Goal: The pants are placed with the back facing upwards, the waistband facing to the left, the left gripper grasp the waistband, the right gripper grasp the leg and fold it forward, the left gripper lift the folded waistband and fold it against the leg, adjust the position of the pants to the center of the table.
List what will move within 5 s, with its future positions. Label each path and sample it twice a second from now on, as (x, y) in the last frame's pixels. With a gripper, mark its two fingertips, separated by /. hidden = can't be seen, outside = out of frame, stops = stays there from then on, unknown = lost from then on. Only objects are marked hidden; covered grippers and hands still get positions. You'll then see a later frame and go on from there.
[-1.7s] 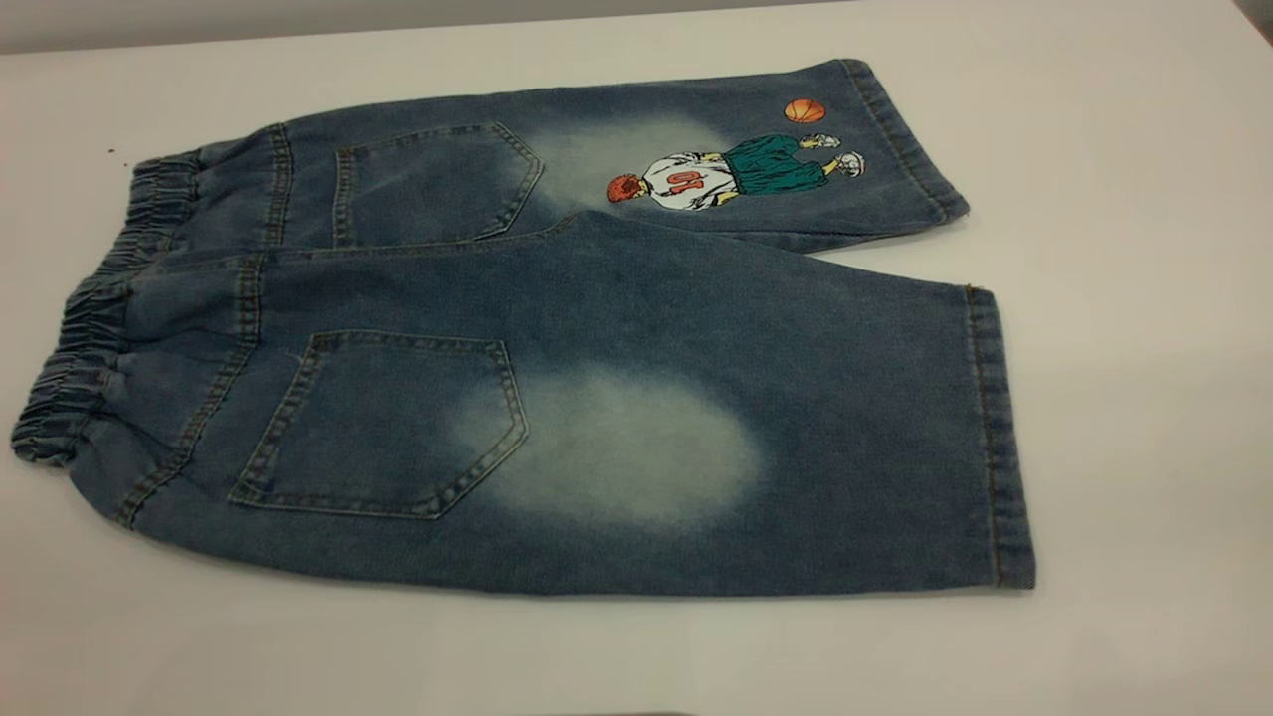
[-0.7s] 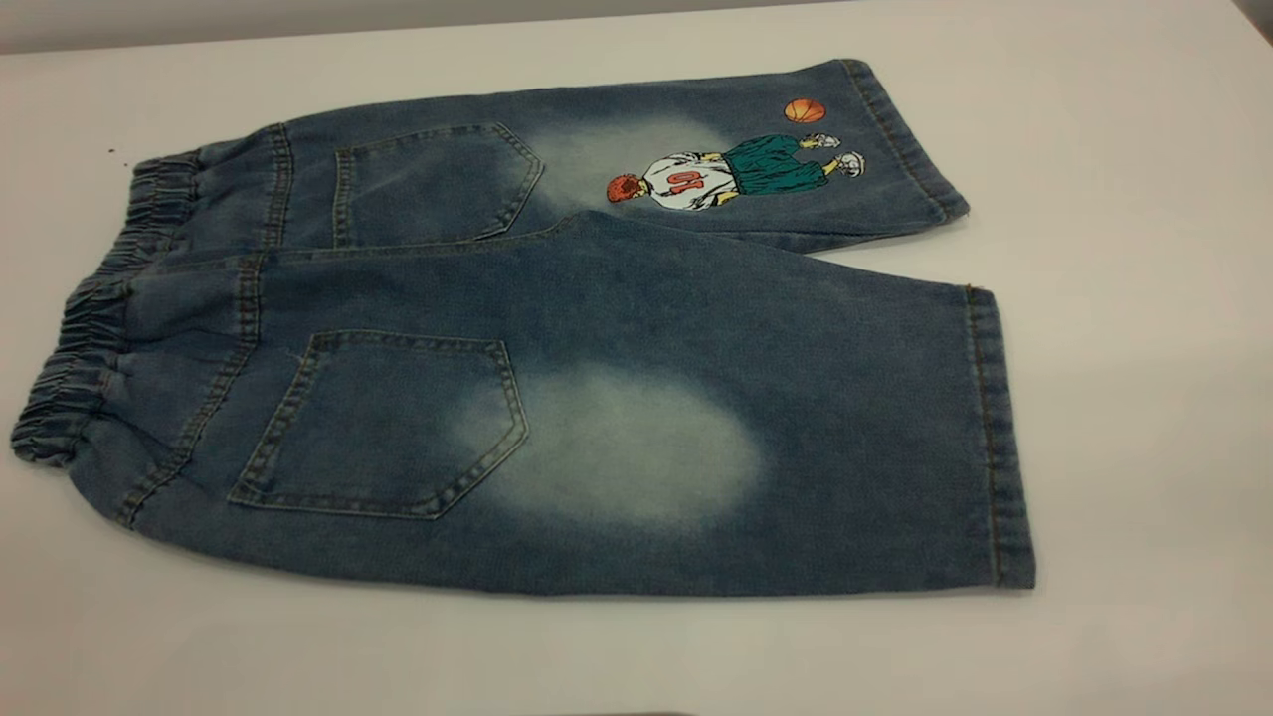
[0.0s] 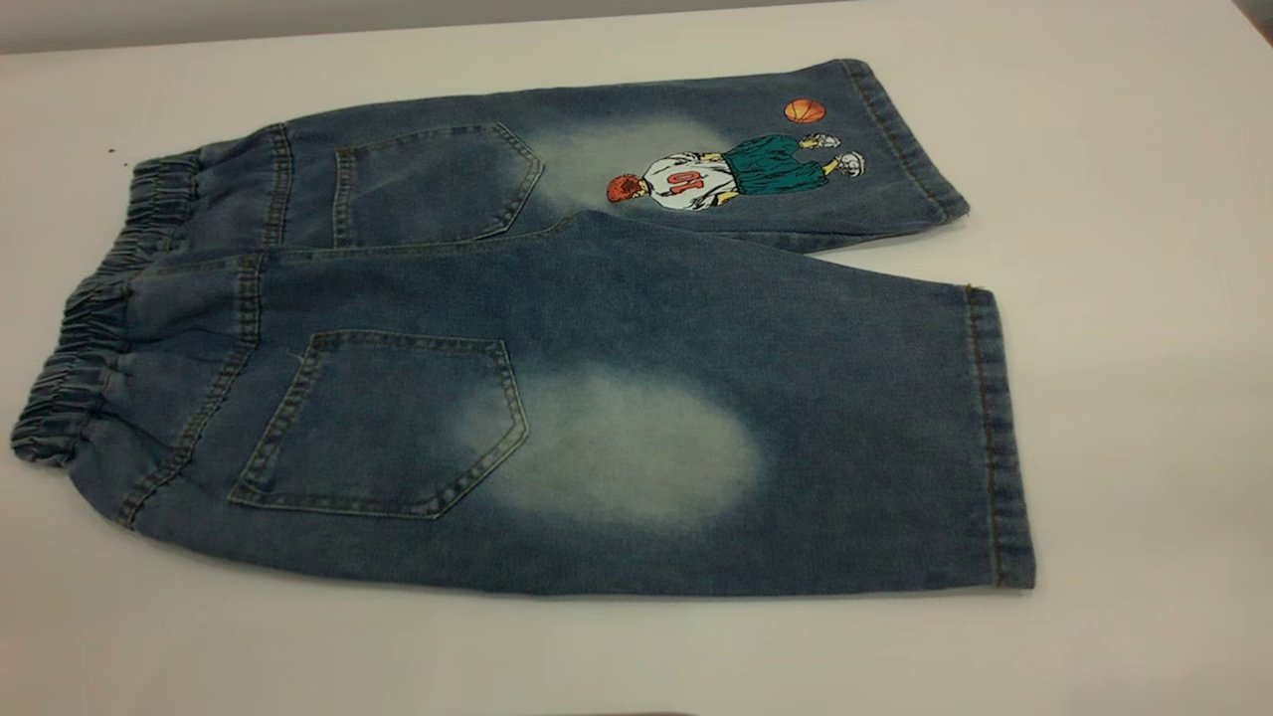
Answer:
blue denim pants: (545, 336) (545, 336) (545, 336) (545, 336) (545, 336) (539, 341) (547, 346) (553, 345) (525, 324) (491, 299) (529, 195)
robot's left gripper: outside outside outside outside/(80, 316) (40, 415)/(146, 401) (101, 422)/(139, 416) (167, 412)/(182, 411) (168, 396)/(184, 395) (165, 369)/(181, 367) (141, 347)/(157, 346) (111, 177)/(128, 173)
robot's right gripper: outside outside (1183, 193)/outside (1069, 101)/(1159, 128) (1069, 100)/(1158, 126) (1059, 193)/(1150, 234) (989, 505)/(1083, 547) (954, 564)/(1043, 604) (868, 505)/(917, 536) (795, 357)/(798, 361) (801, 21)/(803, 26)

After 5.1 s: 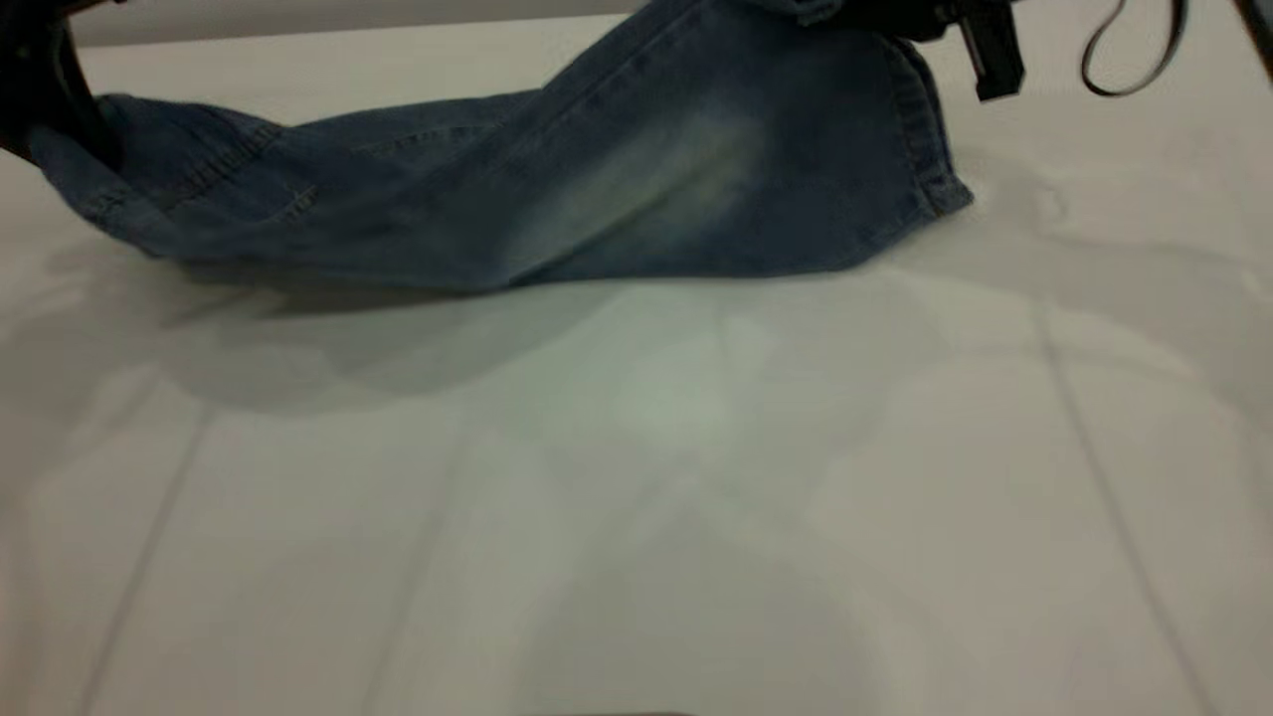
robot's left gripper: (103, 155)/(119, 149) (208, 156)/(218, 146) (202, 147)/(235, 114) (161, 94)/(220, 31) (126, 52)/outside (123, 25)/outside (126, 50)/(197, 6) (165, 119)/(228, 78) (121, 190)/(197, 164) (114, 189)/(189, 163) (154, 224)/(208, 204)
robot's right gripper: (802, 2)/(804, 7) (803, 52)/(804, 56) (832, 21)/(840, 51) outside outside outside outside outside outside/(800, 8) stops

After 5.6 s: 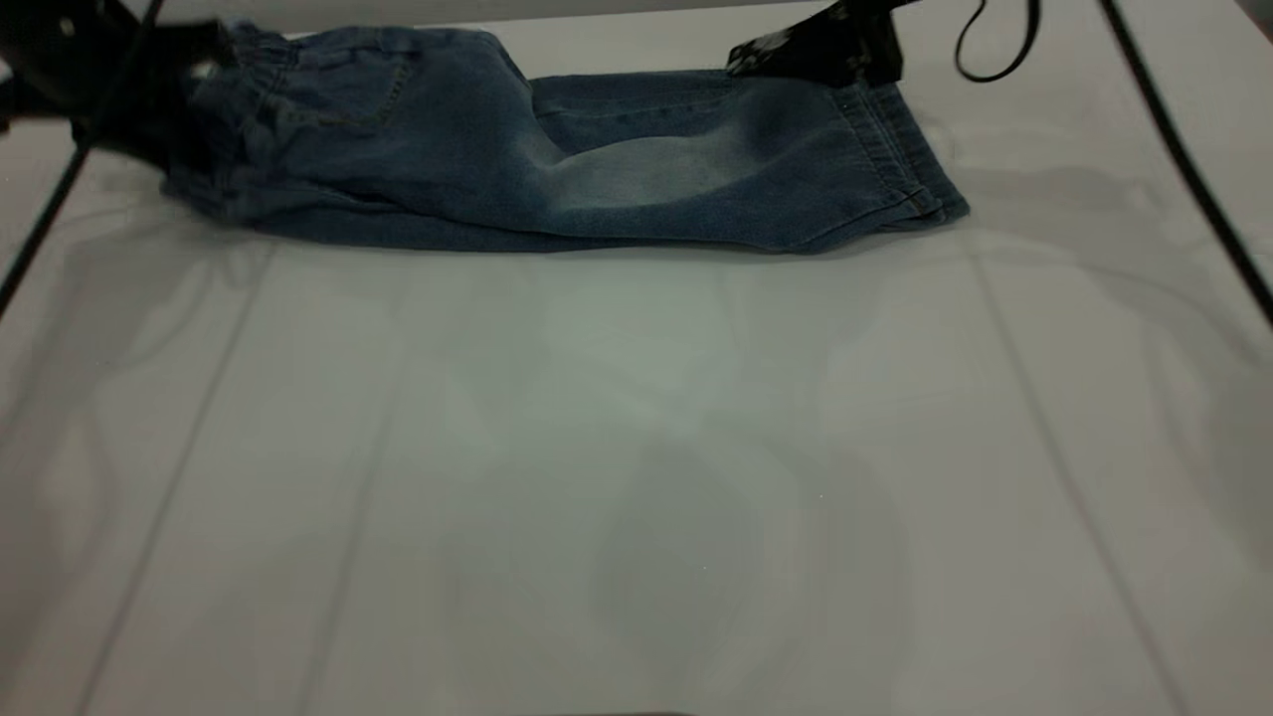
blue denim pants: (545, 147) (556, 147) (567, 147) (578, 147) (620, 155) (637, 159) (643, 166) (651, 171) (662, 187) stops
robot's left gripper: (198, 140)/(208, 137) outside outside outside (663, 48)/(673, 49) outside outside outside outside outside outside
robot's right gripper: outside/(724, 48) (515, 49)/(573, 101) (400, 160)/(465, 195) outside outside outside outside (640, 174)/(709, 161) (662, 249)/(726, 236) outside outside

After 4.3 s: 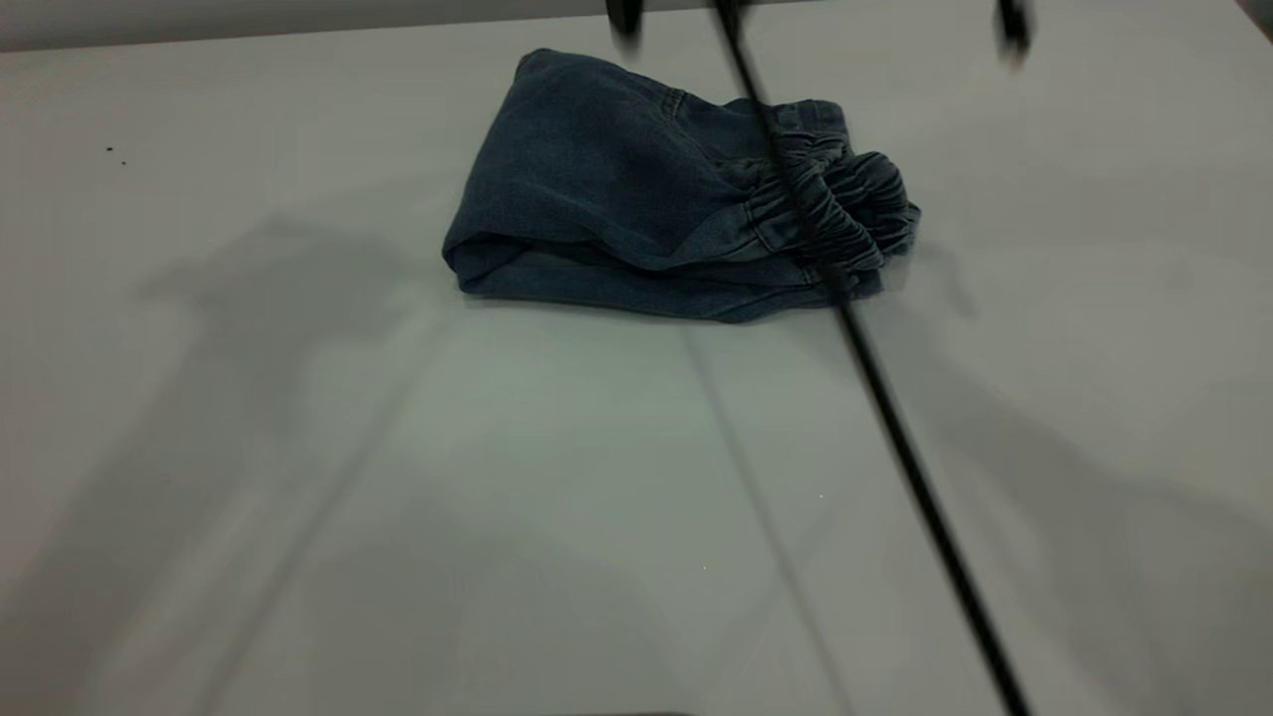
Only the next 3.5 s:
robot's right gripper: (640, 53)/(710, 39) outside outside outside outside outside outside outside

